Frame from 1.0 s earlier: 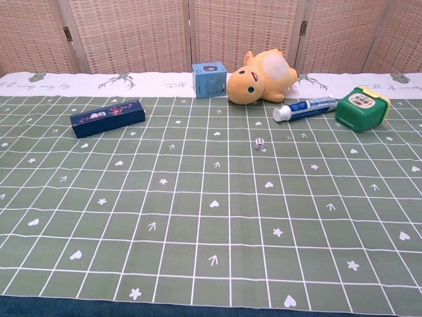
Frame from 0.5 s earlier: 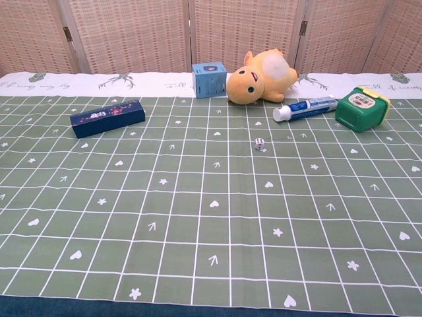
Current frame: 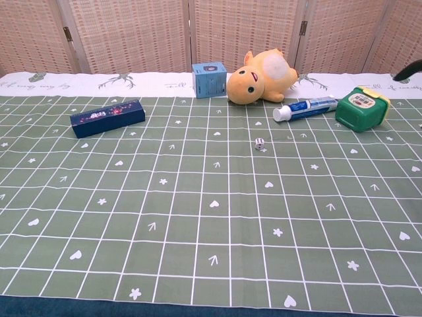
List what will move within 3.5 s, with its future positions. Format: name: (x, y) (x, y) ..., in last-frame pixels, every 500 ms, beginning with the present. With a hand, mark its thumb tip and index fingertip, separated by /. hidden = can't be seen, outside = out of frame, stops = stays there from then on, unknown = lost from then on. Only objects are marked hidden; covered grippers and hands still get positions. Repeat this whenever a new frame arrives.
small white die: (259, 144) (259, 144) (259, 144) (259, 144) (259, 144) (243, 125) (230, 161) (229, 178)
robot hand: (421, 125)/(394, 79) (311, 133)/(295, 109) (274, 143)/(262, 124) (261, 146)/(255, 135) (258, 148)/(255, 139) (245, 127)/(238, 110) (300, 94)/(283, 33) (360, 91)/(336, 29)

